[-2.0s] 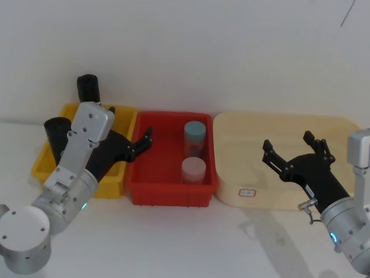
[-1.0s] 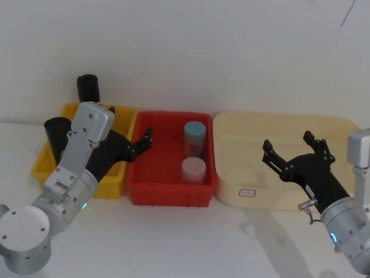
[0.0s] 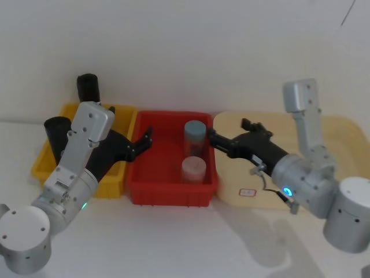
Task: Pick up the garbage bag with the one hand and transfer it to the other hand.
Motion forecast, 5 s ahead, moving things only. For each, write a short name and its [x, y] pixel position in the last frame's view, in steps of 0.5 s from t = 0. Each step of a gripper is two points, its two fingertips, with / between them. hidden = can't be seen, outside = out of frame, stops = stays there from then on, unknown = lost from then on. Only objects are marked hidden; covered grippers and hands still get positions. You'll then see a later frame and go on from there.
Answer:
pink-lidded toothpick jar: [193, 175] [193, 175] [193, 175] [193, 175] [193, 175] [193, 175] [193, 175] [191, 175] [190, 175] [216, 155] [249, 129]
right gripper: [210, 131]/[243, 122] [177, 136]/[209, 123] [169, 148]/[198, 134] [175, 161]/[202, 146] [178, 168]/[205, 153] [178, 171]/[205, 156] [177, 172]/[202, 158] [178, 172]/[198, 160] [179, 172]/[193, 163] [206, 150]/[222, 143] [240, 124]/[259, 118]

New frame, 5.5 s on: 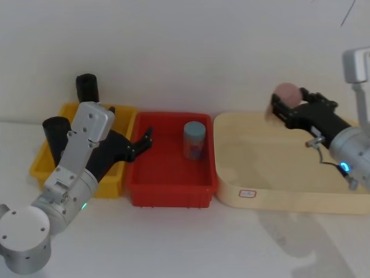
pink-lidded toothpick jar: [283, 104] [267, 122] [252, 140] [240, 155] [241, 155] [243, 155] stops
left gripper: [113, 108]/[151, 128] [112, 106]/[150, 126] [111, 104]/[150, 125] [102, 100]/[141, 121] [59, 92]/[101, 112] [19, 98]/[63, 117] [5, 120]/[50, 135] [10, 129]/[54, 140] [18, 131]/[62, 140] [27, 133]/[70, 141] [41, 128]/[80, 138]
right gripper: [274, 98]/[295, 92] [272, 109]/[297, 103] [269, 120]/[299, 114] [267, 129]/[300, 124] stops

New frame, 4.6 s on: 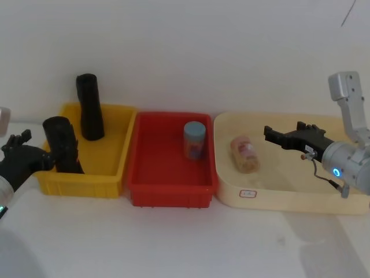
black garbage bag roll: [64, 150] [64, 150] [64, 150] [65, 150] [68, 150] [71, 150] [75, 151] [76, 151] [76, 150] [77, 149] [73, 125]
left gripper: [28, 133]/[71, 141] [45, 127]/[82, 137] [39, 129]/[77, 137] [49, 130]/[88, 138] [55, 130]/[94, 138] [62, 131]/[97, 138] [73, 133]/[93, 137] [75, 134]/[92, 137] [75, 133]/[92, 137] [75, 131]/[92, 136] [68, 105]/[86, 109]

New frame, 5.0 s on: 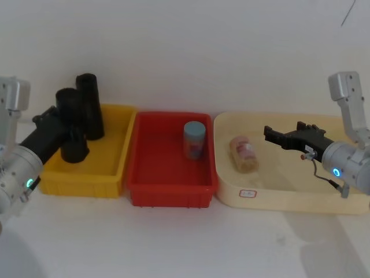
black garbage bag roll: [73, 125] [80, 116] [111, 114] [151, 111] [189, 105] [220, 101] [222, 104] [220, 105] [223, 107] stops
left gripper: [68, 105]/[86, 109] [74, 95]/[93, 98] [105, 92]/[125, 95] [148, 89]/[166, 93] [191, 84]/[208, 88] [226, 81]/[242, 85] [228, 84]/[244, 90] [227, 86]/[242, 92] [230, 88]/[245, 93] [231, 90]/[248, 95] [233, 87]/[249, 93]
right gripper: [265, 131]/[298, 126] [264, 127]/[296, 122] [254, 116]/[286, 107] [240, 112]/[271, 100] [231, 127]/[261, 114] [227, 140]/[256, 126] [239, 144]/[267, 131] [237, 147]/[264, 133] [220, 138]/[248, 122] [210, 131]/[237, 113] [204, 128]/[230, 112]

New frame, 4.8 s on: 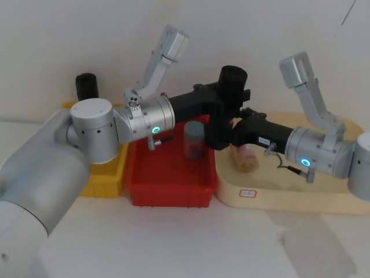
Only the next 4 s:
black garbage bag roll: [225, 108] [225, 105] [225, 101] [225, 101] [224, 101] [225, 101] [250, 94] [288, 88] [285, 118]
left gripper: [232, 89]/[249, 94] [233, 85]/[249, 91] [233, 82]/[249, 88] [233, 81]/[249, 87] [232, 79]/[251, 86] [229, 74]/[255, 89] stops
right gripper: [205, 130]/[232, 112] [203, 126]/[227, 111] [200, 122]/[222, 109] [202, 119]/[218, 110] [202, 119]/[216, 110] [203, 119]/[217, 110] [227, 111]/[242, 104] [264, 102]/[280, 97] [295, 100]/[325, 98]

